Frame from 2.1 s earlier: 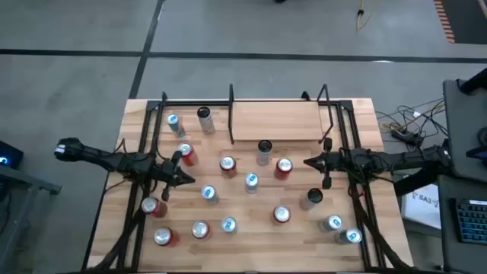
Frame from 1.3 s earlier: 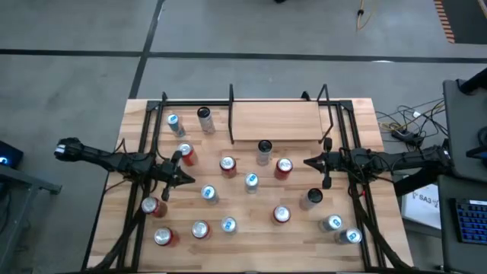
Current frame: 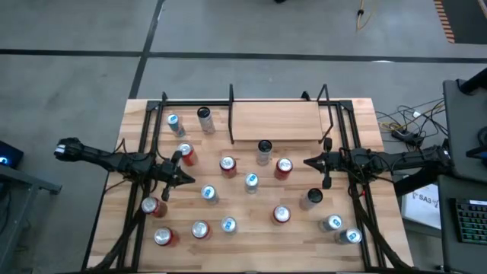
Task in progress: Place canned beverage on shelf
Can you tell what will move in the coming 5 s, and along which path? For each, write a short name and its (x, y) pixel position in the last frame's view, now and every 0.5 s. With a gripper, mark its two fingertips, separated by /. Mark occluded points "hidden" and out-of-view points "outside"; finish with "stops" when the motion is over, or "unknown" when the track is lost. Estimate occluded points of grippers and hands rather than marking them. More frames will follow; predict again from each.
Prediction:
robot's left gripper: (195, 182)/(195, 182) (195, 182)/(195, 182) (190, 165)/(190, 165) (182, 151)/(182, 151) (187, 148)/(187, 148) (195, 153)/(195, 153) (180, 147)/(180, 147) (180, 144)/(183, 145) (178, 145)/(190, 150) stops
robot's right gripper: (302, 164)/(302, 164) (302, 164)/(302, 164) (301, 161)/(301, 161) (303, 154)/(303, 154) (302, 138)/(302, 138) (303, 135)/(303, 135) stops

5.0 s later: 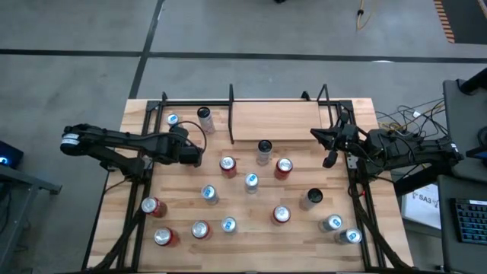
red soda can: hidden hidden hidden hidden (189, 154) (197, 145) (215, 122) hidden (256, 113) stops
robot's left gripper: (178, 142)/(191, 147) (175, 143)/(193, 150) (175, 144)/(193, 149) (177, 146)/(194, 151) (180, 148)/(193, 152) (189, 136)/(202, 143) (207, 110)/(220, 120) (237, 98)/(249, 110) (248, 96)/(259, 107) (256, 100)/(266, 110) (255, 98)/(266, 108)
robot's right gripper: (303, 134)/(303, 134) (303, 134)/(303, 134) (303, 134)/(303, 134) (303, 135)/(303, 135) (303, 135)/(303, 135) (303, 135)/(303, 135) (303, 135)/(303, 135) (302, 145)/(302, 145) (305, 146)/(305, 146) stops

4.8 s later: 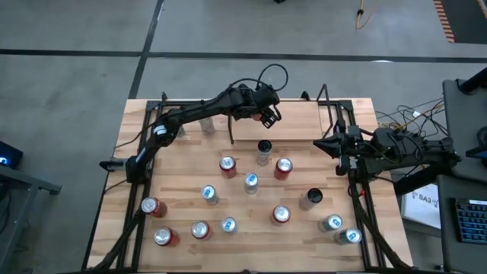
robot's left gripper: (255, 99)/(265, 109) (256, 101)/(265, 111) (253, 102)/(263, 111) (255, 103)/(265, 112) (255, 103)/(264, 111) (254, 103)/(265, 113) (250, 97)/(263, 110) (234, 96)/(243, 113) (209, 114)/(217, 131) (215, 135)/(219, 154) (211, 133)/(216, 152)
robot's right gripper: (306, 146)/(306, 146) (306, 147)/(306, 147) (306, 147)/(306, 147) (306, 147)/(306, 147) (306, 147)/(306, 147) (306, 147)/(306, 147) (305, 147)/(305, 147) (290, 145)/(290, 145) (266, 144)/(266, 144) (258, 118)/(258, 118) (267, 110)/(267, 110)

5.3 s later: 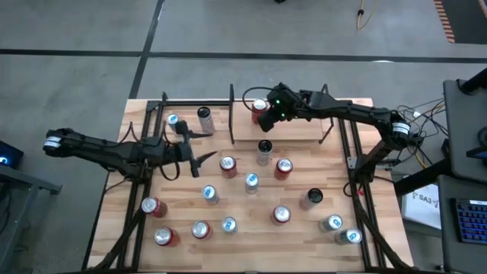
robot's left gripper: (213, 136)/(216, 150) (214, 142)/(214, 143) (215, 151)/(215, 151) (209, 134)/(209, 134) stops
robot's right gripper: (267, 112)/(267, 112) (267, 115)/(267, 115) (264, 110)/(264, 110) (251, 104)/(251, 104) (251, 106)/(251, 106) (256, 100)/(256, 100) (252, 107)/(252, 107) (251, 111)/(251, 111) (252, 109)/(252, 109) (250, 101)/(250, 101) (263, 93)/(263, 93)

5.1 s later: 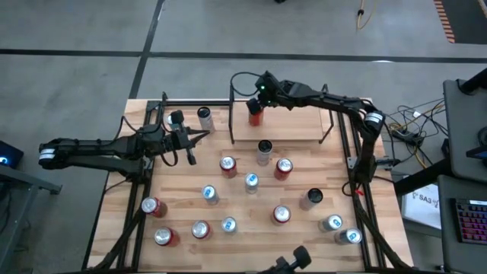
red soda can: (256, 114) (253, 115) (251, 116) (250, 117) (250, 117) (249, 115) (247, 112) (245, 108) stops
robot's right gripper: (261, 97)/(261, 96) (255, 98)/(255, 98) (249, 95)/(249, 95) (250, 94)/(250, 94) (255, 116)/(255, 116) (255, 114)/(255, 114) (256, 116)/(256, 116) (252, 112)/(252, 112) (255, 105)/(255, 105) (257, 113)/(257, 113) (248, 105)/(248, 105)

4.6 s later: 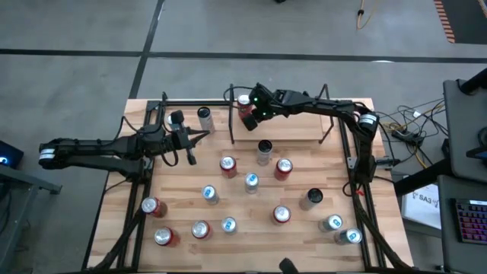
robot's left gripper: (209, 131)/(209, 131) (209, 131)/(209, 131) (210, 133)/(210, 133) (220, 135)/(220, 135) (242, 128)/(242, 128) (243, 110)/(243, 110) (245, 105)/(245, 105) (244, 106)/(244, 106) (248, 104)/(248, 104) (245, 91)/(245, 91) (244, 91)/(244, 91)
robot's right gripper: (254, 114)/(254, 114) (249, 106)/(249, 106) (259, 121)/(259, 121) (268, 128)/(268, 128) (279, 124)/(279, 124) (283, 124)/(283, 124) stops

